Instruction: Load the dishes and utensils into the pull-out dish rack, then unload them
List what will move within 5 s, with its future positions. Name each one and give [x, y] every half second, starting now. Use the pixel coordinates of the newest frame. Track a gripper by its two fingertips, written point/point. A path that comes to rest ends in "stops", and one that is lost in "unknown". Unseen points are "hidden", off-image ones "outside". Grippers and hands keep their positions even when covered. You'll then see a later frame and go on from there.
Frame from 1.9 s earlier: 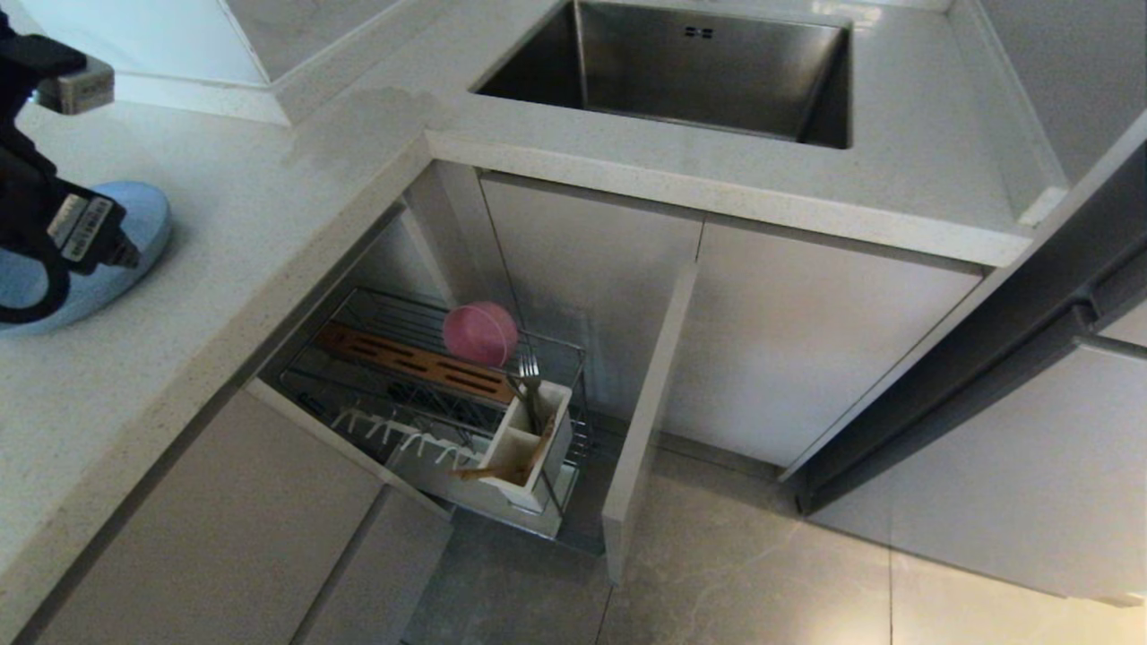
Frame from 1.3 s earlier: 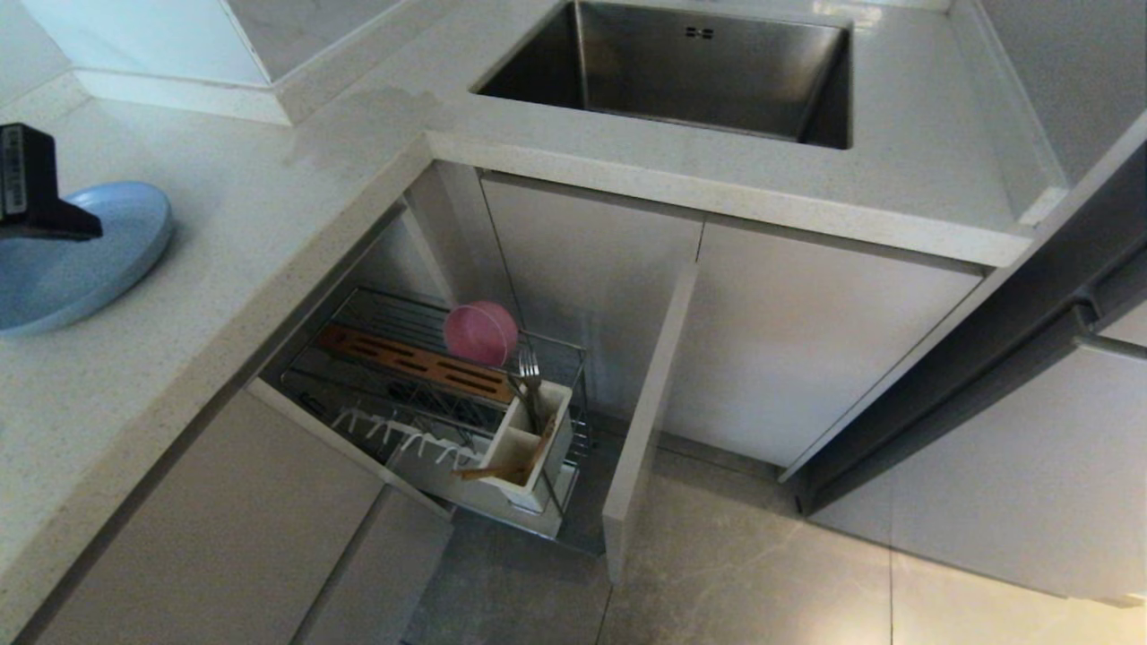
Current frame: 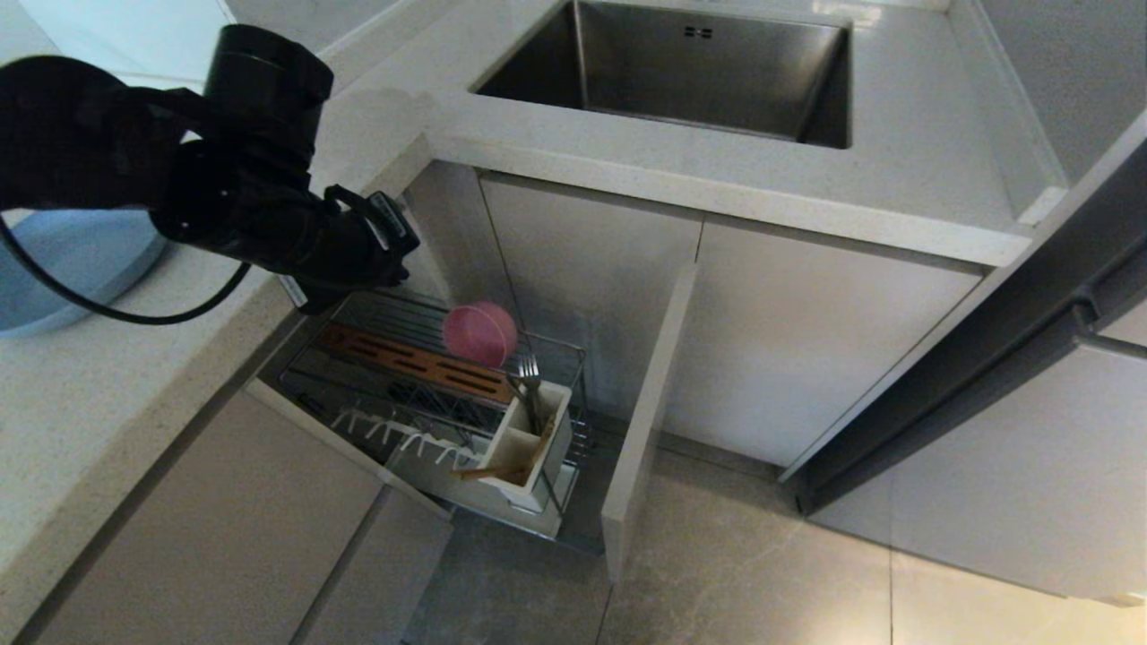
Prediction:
robot's left gripper: [397, 274]/[398, 273] [411, 312]/[448, 290] [429, 330]/[485, 296] [439, 324]/[498, 289] [451, 321]/[511, 287] [455, 323]/[515, 291] [458, 324]/[516, 293] [460, 328]/[519, 299] [461, 330]/[519, 301] [466, 325]/[513, 303] [489, 313]/[490, 312]

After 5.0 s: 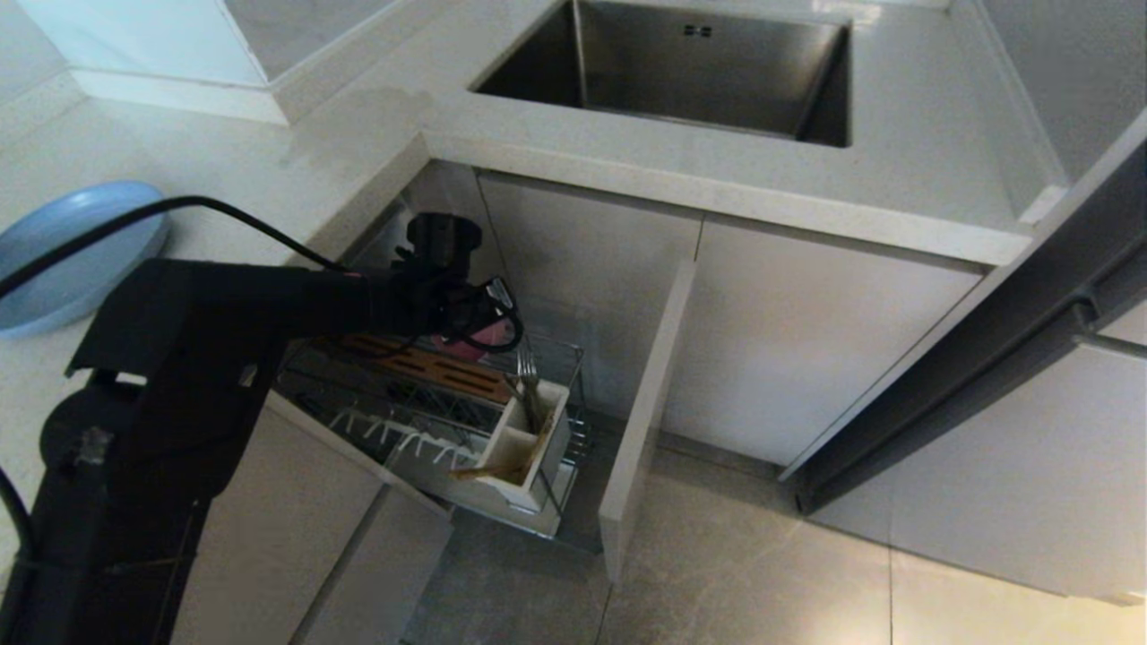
pink bowl: [477, 330] [465, 322] [462, 310] [495, 310] [420, 240] [200, 150] [0, 195] [0, 258] [2, 276] [7, 269] [12, 271]
robot's left gripper: [489, 313]/[490, 312] [487, 306]/[488, 306] [493, 279]/[494, 278] [536, 279]/[538, 278] [486, 202]/[488, 202] [249, 121]/[251, 121] [13, 186]/[16, 186] outside [22, 269]/[25, 269] [44, 259]/[47, 259] [44, 260]/[54, 260]

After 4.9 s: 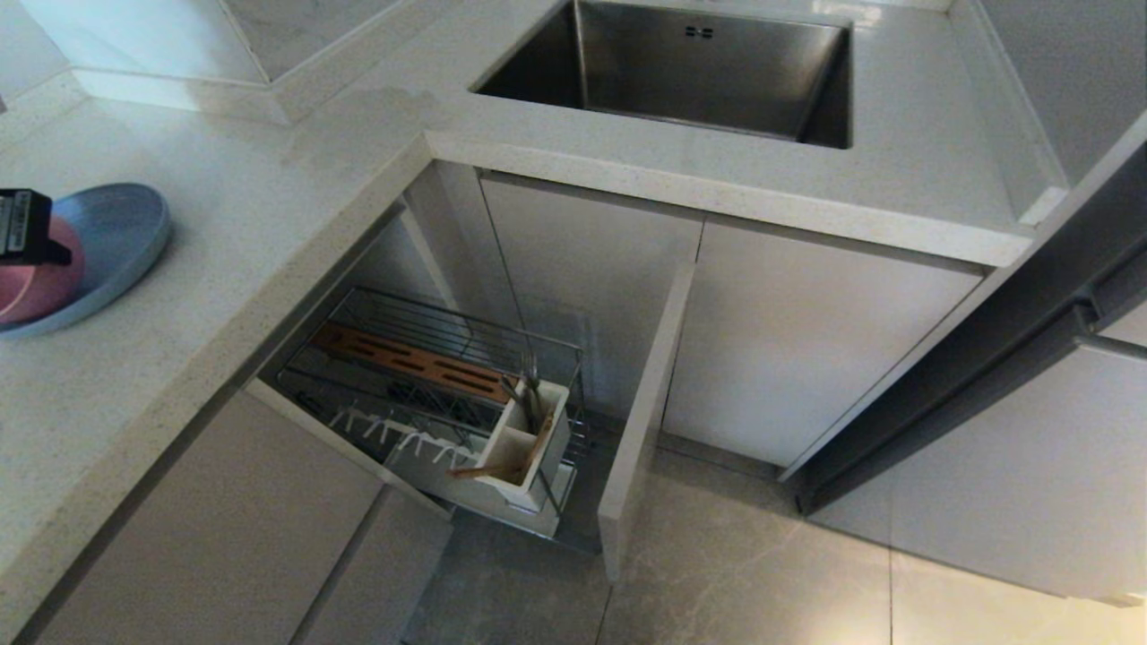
robot's left gripper: [48, 260]/[51, 260] [11, 256]/[83, 259] outside/[42, 212] outside [34, 248]/[37, 247] [231, 398]/[233, 397] [322, 417]/[337, 412] [410, 411]/[464, 397] [435, 419]/[503, 403] [464, 404]/[532, 391] [469, 388]/[538, 378]

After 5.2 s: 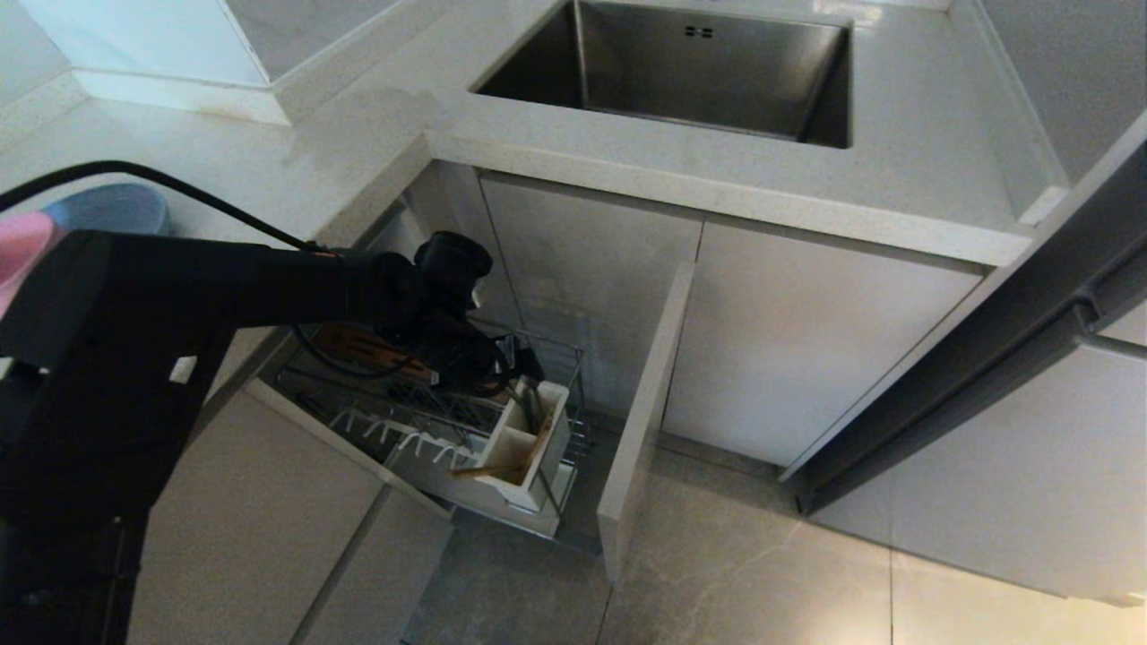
metal spoon: [525, 410] [525, 410] [525, 410] [526, 409] [526, 407] [522, 395] [513, 379] [502, 363] [482, 334] [458, 297] [433, 261]
robot's left gripper: [472, 389]/[541, 377] [480, 394]/[548, 383] [483, 395]/[549, 384] [492, 391]/[531, 386] [509, 387]/[512, 387] [505, 373]/[508, 372] [494, 346]/[497, 346] [482, 321]/[485, 320] [468, 303]/[471, 302] [449, 273]/[453, 272] [399, 216]/[403, 215]

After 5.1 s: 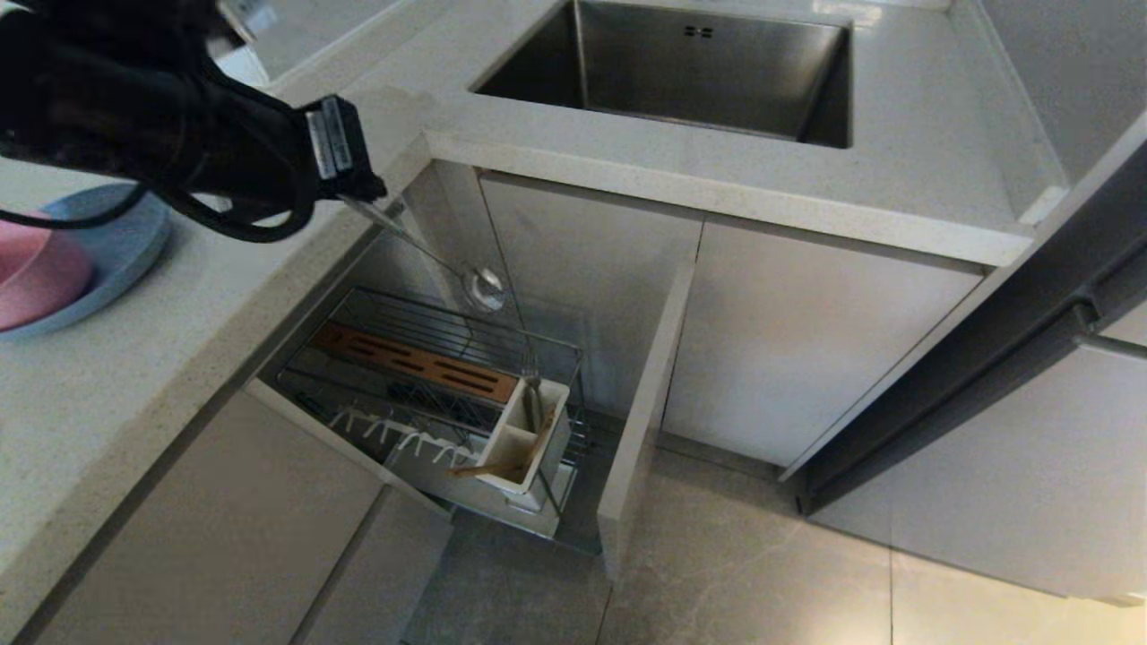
pink bowl: [18, 271] [18, 271] [18, 271] [18, 271] [18, 271] [18, 271] [18, 271] [28, 266] [60, 254] [91, 242] [106, 237]
blue plate: [59, 262] [59, 262] [59, 262] [59, 262] [59, 262] [59, 262] [59, 262] [66, 259] [86, 252] [105, 245] [115, 242]
metal spoon: [427, 251] [240, 128] [62, 70] [0, 116] [0, 167] [16, 173] [30, 174] [37, 178] [40, 185] [43, 192] [59, 218]
robot's left gripper: [374, 190]/[378, 189] [156, 37]/[162, 35] outside outside outside outside outside outside outside outside outside

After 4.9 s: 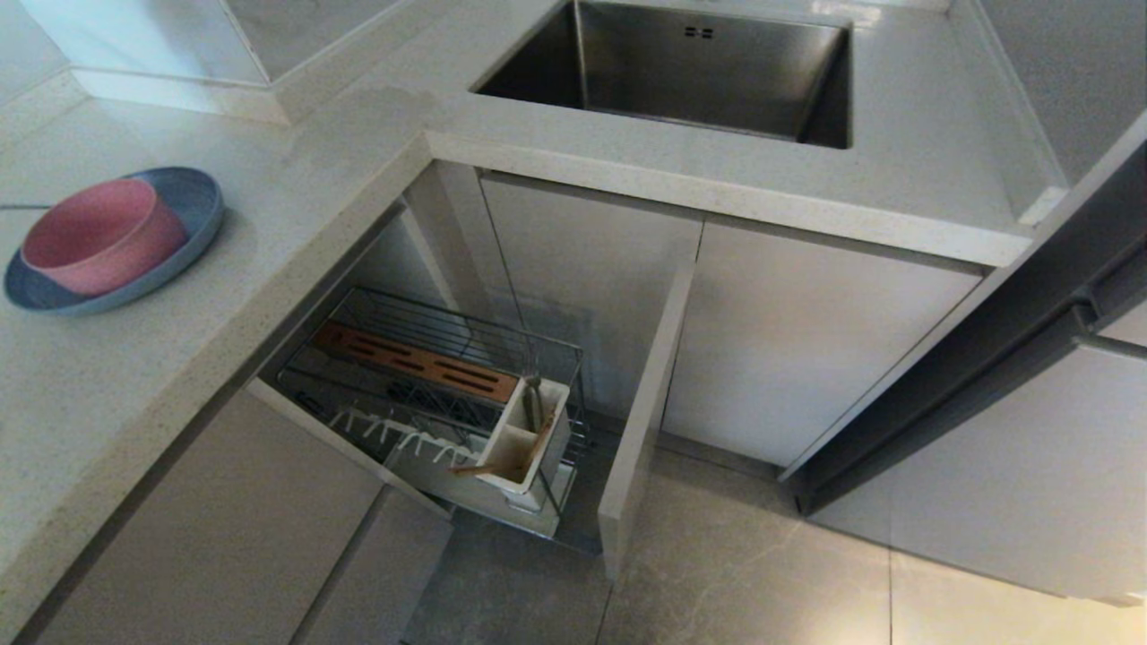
metal spoon: [57, 210] [63, 241] [66, 263] [66, 263] [66, 263] hidden [66, 263] hidden hidden hidden hidden
robot's left gripper: outside outside outside [77, 126]/[80, 125] [214, 324]/[217, 324] [281, 475]/[283, 475] [328, 510]/[347, 515] [358, 486]/[422, 506] [396, 479]/[469, 501] [416, 483]/[492, 501] [421, 480]/[497, 491]

